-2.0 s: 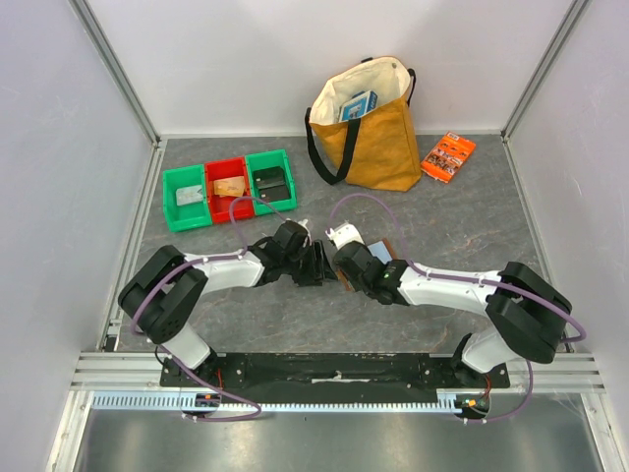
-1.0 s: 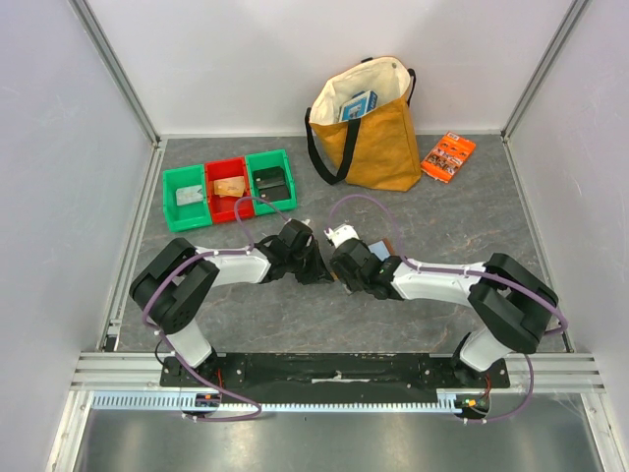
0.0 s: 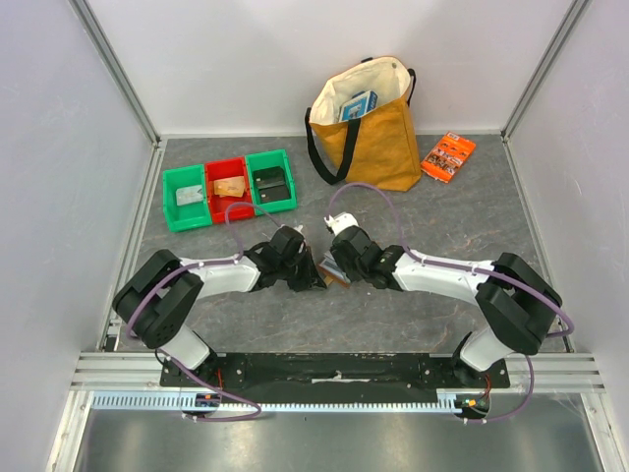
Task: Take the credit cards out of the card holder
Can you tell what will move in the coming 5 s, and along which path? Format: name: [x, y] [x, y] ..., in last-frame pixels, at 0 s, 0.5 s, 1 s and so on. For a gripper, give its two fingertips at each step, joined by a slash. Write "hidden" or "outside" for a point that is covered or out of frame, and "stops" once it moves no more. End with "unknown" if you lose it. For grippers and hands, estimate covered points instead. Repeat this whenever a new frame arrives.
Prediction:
brown card holder: [347, 261] [342, 263] [333, 273] [324, 281] [323, 282] stops
black credit card: hidden [342, 254] [339, 266] [333, 279] [332, 279] stops
robot's left gripper: [325, 287]/[325, 287] [322, 290]/[322, 290] [309, 300]/[309, 300] [277, 278]/[292, 273] [309, 263]/[319, 259] [317, 269]/[324, 266] [319, 273]/[325, 271] [322, 275]/[322, 275] stops
robot's right gripper: [347, 268]/[359, 261] [349, 256]/[364, 247] [352, 254]/[365, 247] [339, 264]/[346, 260] [339, 273]/[343, 272] [340, 274]/[343, 273] [340, 275]/[342, 274] [340, 275]/[342, 274] [340, 276]/[342, 275] [336, 275]/[337, 275] [338, 279]/[338, 279]

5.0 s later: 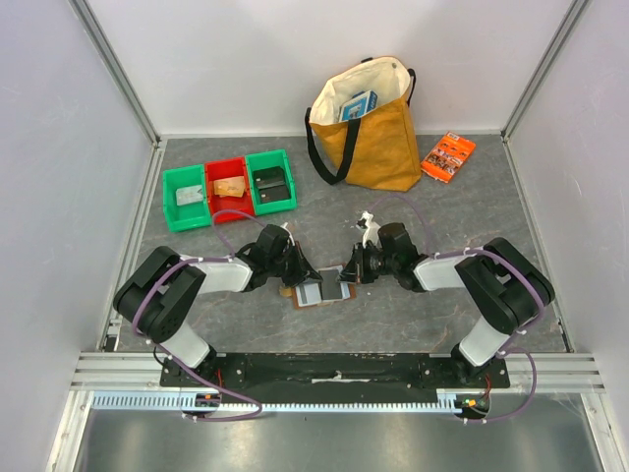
black credit card: [331, 284] [331, 285] [331, 285] [331, 286] [330, 288] [329, 288] [328, 288] [327, 288] [326, 289] [326, 289] [318, 290]
robot's left gripper: [321, 279]/[321, 279] [319, 281]/[320, 281] [321, 282]/[322, 281] [321, 283]/[321, 283] [317, 286]/[317, 286] stops

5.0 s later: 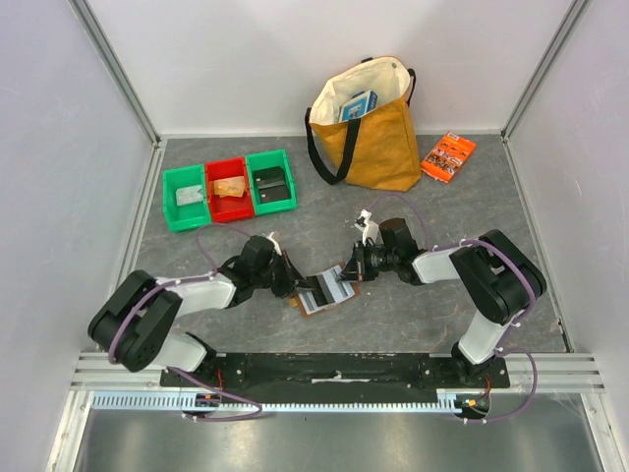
black credit card: [317, 290] [307, 283] [314, 258] [326, 256] [330, 244] hidden [322, 247] [314, 237] [296, 221] [277, 189] [270, 167]
robot's left gripper: [312, 287]/[312, 287] [300, 280]/[300, 280] [306, 255]/[306, 255] [320, 252]/[320, 252] [296, 236]/[310, 244] [300, 239]/[315, 229] [318, 242]/[328, 233] [318, 237]/[318, 237] [287, 222]/[287, 222] [261, 175]/[261, 175] [265, 162]/[265, 162]
robot's right gripper: [339, 279]/[339, 279] [342, 272]/[347, 271] [336, 261]/[344, 246] [325, 264]/[326, 256] [325, 248]/[325, 248] [334, 240]/[334, 240] [330, 247]/[330, 247] [323, 249]/[333, 240] [323, 254]/[352, 230] [341, 260]/[367, 241] [339, 273]/[362, 252]

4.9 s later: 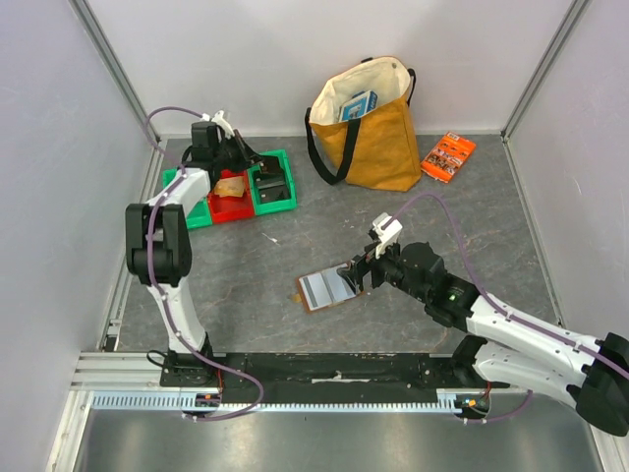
black credit card: [269, 165] [270, 173] [270, 176] stops
robot's left gripper: [263, 159]/[263, 159] [269, 163]/[269, 163] [256, 160]/[270, 152] [253, 155]/[274, 147] [279, 228]/[301, 227] [305, 275]/[317, 275] [309, 291]/[311, 291] [308, 298]/[308, 298] stops
robot's right gripper: [338, 269]/[362, 249] [339, 274]/[362, 254] [341, 273]/[364, 253] [345, 268]/[370, 250] [340, 269]/[367, 255] [335, 273]/[353, 266] [339, 284]/[350, 280] [340, 287]/[348, 285] [327, 293]/[332, 291] [336, 282]/[344, 279] [347, 289]/[353, 287]

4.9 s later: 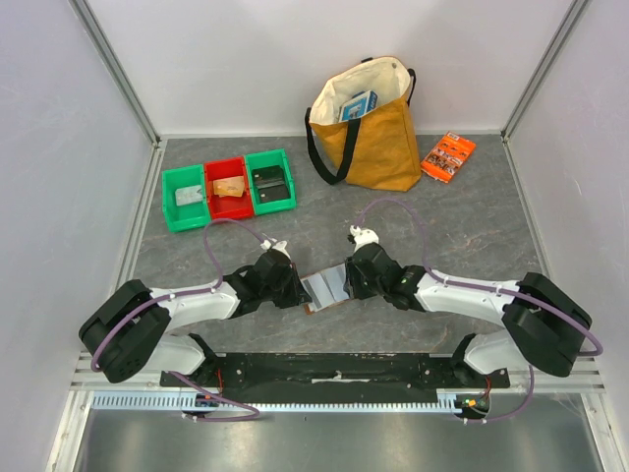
robot's right gripper: [345, 287]/[352, 285] [350, 291]/[353, 290] [349, 291]/[349, 291] [339, 292]/[339, 292] [345, 288]/[351, 286] [341, 292]/[350, 289] [340, 291]/[352, 286] [340, 290]/[348, 287] [340, 290]/[353, 286] [343, 288]/[345, 288] [326, 298]/[327, 297]

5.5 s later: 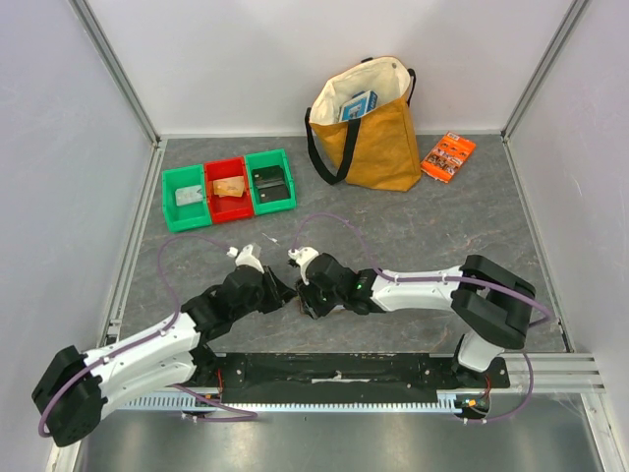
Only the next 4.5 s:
robot's left gripper: [292, 293]/[295, 292] [312, 281]/[319, 279] [321, 291]/[331, 288] [326, 291]/[334, 289] [327, 291]/[333, 289] [327, 294]/[329, 293] [329, 295]/[329, 295] [326, 295]/[326, 295] [321, 297]/[323, 296] [322, 291]/[326, 288]
robot's right gripper: [303, 310]/[309, 304] [334, 278]/[339, 275] [347, 287]/[347, 287] stops

